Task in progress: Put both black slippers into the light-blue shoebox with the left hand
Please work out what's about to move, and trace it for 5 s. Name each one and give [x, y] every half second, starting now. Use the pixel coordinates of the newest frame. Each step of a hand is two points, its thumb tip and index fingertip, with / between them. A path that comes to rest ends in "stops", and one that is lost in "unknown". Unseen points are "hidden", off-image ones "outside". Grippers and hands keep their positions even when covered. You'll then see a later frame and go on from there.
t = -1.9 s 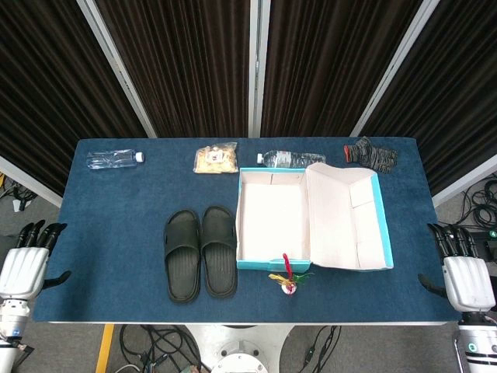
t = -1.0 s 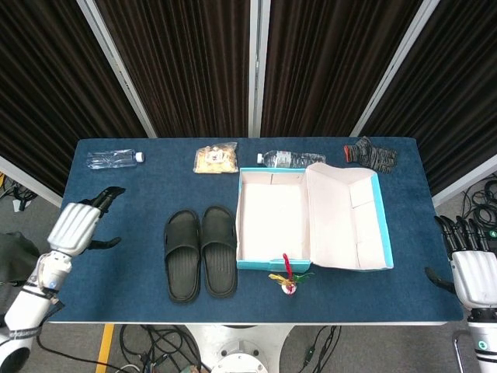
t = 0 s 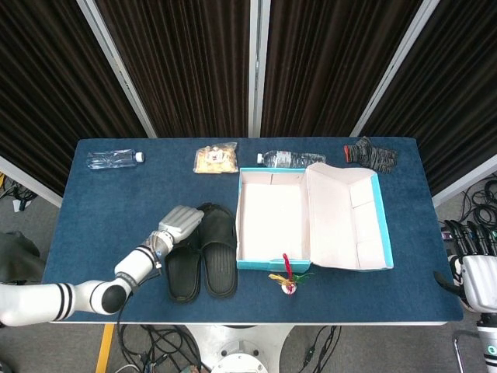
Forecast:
black slipper: [219, 251] [219, 251] [218, 249] [210, 242] [200, 210] [253, 195] [276, 196] [284, 207] [286, 216] [284, 217] [282, 218]
left robot hand: [196, 249]/[217, 207] [201, 246]/[219, 211] [202, 242]/[218, 212] [196, 233]/[210, 202] [185, 205]/[191, 168] [235, 189]/[241, 150] [258, 190]/[265, 155] [267, 202]/[273, 169] [270, 212]/[276, 180] [270, 217]/[275, 180] [270, 222]/[275, 179]

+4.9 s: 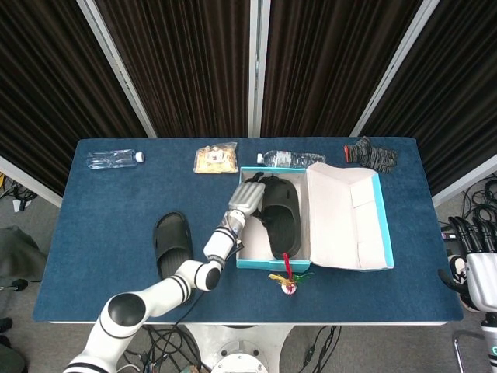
black slipper: [174, 257] [174, 257] [174, 257] [174, 257] [174, 257] [174, 257] [174, 257] [174, 257] [175, 257] [175, 252] [197, 225]
left robot hand: [269, 222]/[273, 180] [273, 220]/[283, 172] [269, 218]/[293, 169] [268, 246]/[297, 203] [266, 249]/[290, 209] [269, 234]/[297, 187] [181, 236]/[196, 185] [161, 246]/[176, 204] [161, 248]/[174, 214] [163, 244]/[171, 212] [183, 219]/[191, 180]
right robot hand: [439, 270]/[450, 218] [439, 270]/[450, 218] [437, 270]/[450, 218] [436, 271]/[449, 219] [439, 273]/[451, 220] [440, 273]/[453, 220] [429, 270]/[438, 217] stops

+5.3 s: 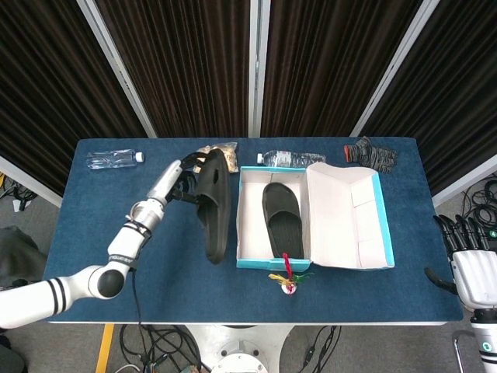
black slipper: [214, 205] [258, 202] [265, 206] [262, 210] [262, 219] [260, 221] [259, 220] [259, 220] [259, 220] [256, 220] [253, 220]
left robot hand: [198, 200]/[207, 156] [244, 197]/[252, 156] [252, 201]/[259, 161] [250, 206]/[256, 167] [250, 218]/[256, 179] [247, 221]/[256, 181] [246, 220]/[260, 175] [243, 215]/[260, 173] [247, 218]/[266, 180] [247, 220]/[268, 186] [244, 218]/[262, 186]
right robot hand: [425, 268]/[433, 216] [429, 268]/[438, 217] [429, 267]/[439, 216] [430, 268]/[440, 216] [430, 269]/[440, 217] stops

